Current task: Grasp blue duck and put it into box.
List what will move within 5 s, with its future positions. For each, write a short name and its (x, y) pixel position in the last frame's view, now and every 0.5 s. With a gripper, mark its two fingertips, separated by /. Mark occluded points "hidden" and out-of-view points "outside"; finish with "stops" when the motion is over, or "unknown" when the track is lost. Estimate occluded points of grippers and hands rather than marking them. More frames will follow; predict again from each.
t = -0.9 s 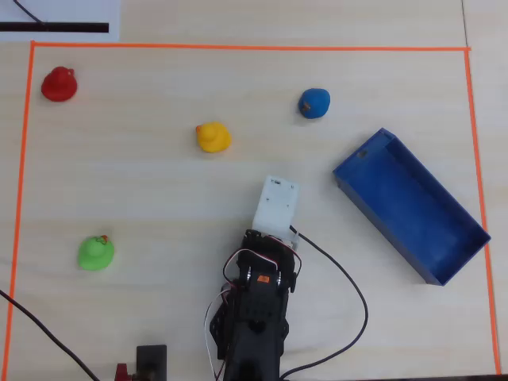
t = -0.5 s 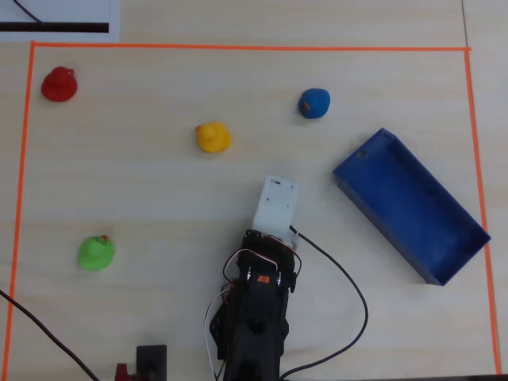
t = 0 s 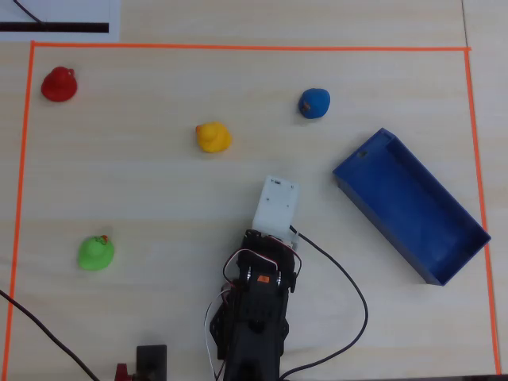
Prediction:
blue duck: (314, 103) (314, 103) (314, 103) (314, 103) (317, 101) (320, 99) hidden hidden hidden (422, 234) (427, 233)
gripper: (265, 239)/(259, 237) (263, 238)/(257, 237) (290, 179)/(266, 167) (338, 109)/(307, 85) (332, 109)/(304, 86) (323, 109)/(319, 105) (396, 99)/(392, 95) (438, 207)/(435, 203) (436, 203)/(418, 179) (372, 145)/(343, 113) (243, 199)/(243, 199)

